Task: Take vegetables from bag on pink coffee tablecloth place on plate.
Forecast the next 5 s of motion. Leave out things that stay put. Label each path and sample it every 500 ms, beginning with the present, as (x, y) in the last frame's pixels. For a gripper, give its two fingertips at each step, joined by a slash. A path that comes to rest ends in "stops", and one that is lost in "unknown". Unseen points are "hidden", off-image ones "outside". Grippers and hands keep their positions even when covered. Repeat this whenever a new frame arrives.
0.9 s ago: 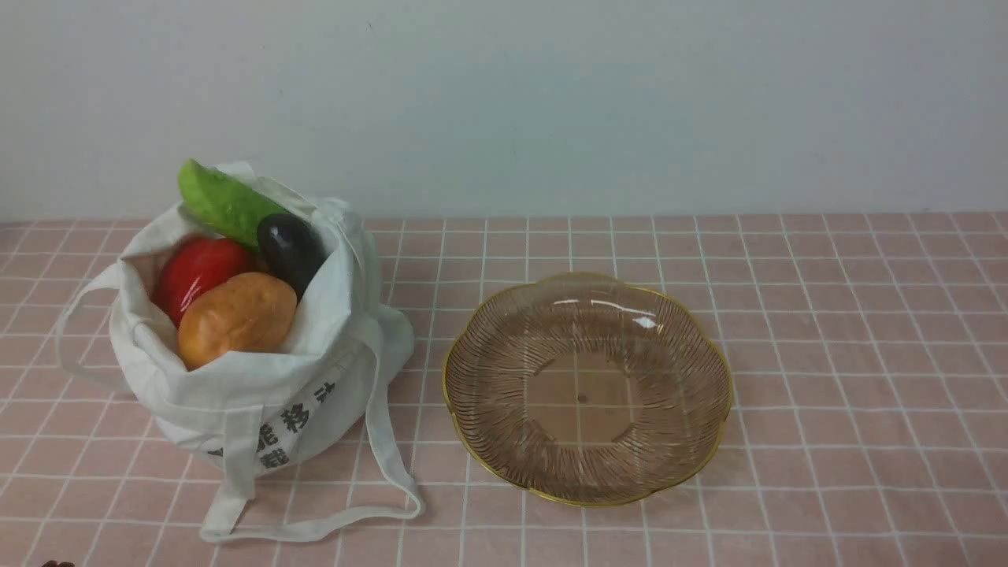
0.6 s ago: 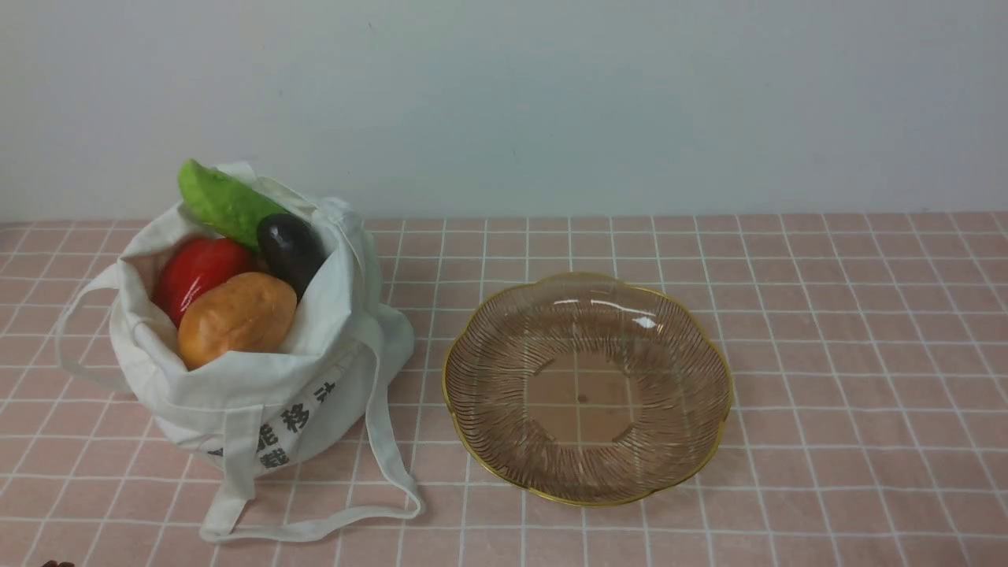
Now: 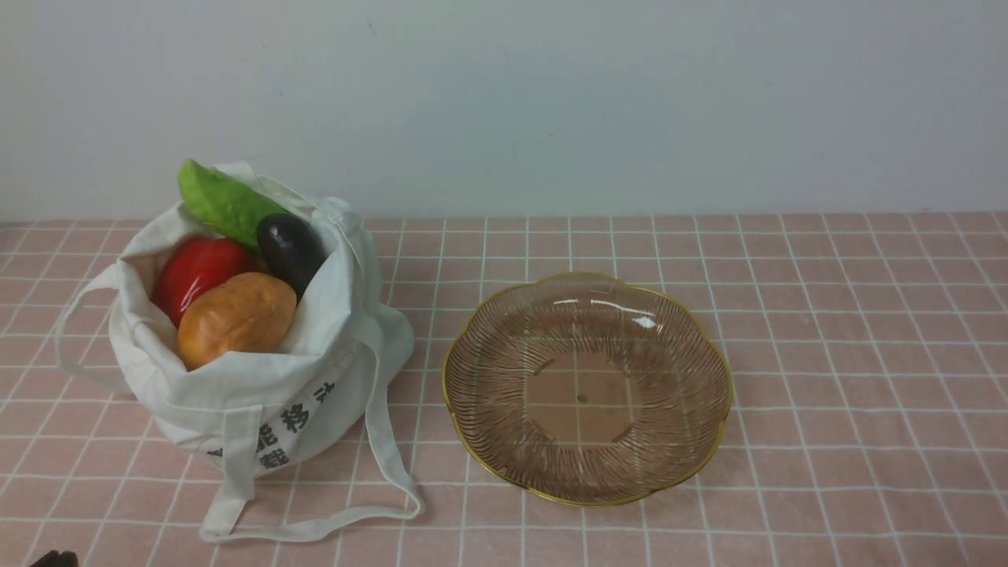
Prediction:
green cucumber: (236, 209) (235, 209) (235, 209) (234, 210) (234, 211) (232, 212) (196, 157) (433, 199) (570, 330) (549, 387) (541, 395)
robot's left gripper: outside outside (92, 245)/(92, 245) (175, 163)/(175, 163) (189, 153)/(213, 156) (190, 190)/(228, 196) (136, 123)/(179, 131) (349, 103)/(389, 116) (550, 297)/(579, 322) (493, 223)/(549, 264) outside

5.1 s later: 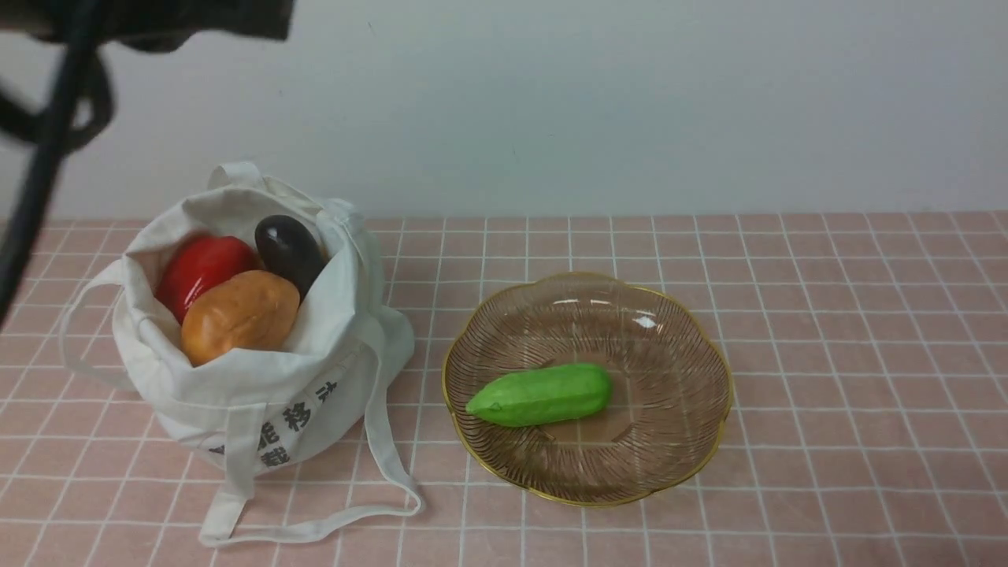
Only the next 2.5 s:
robot's left gripper: outside (51, 125)/(51, 125) outside outside stops

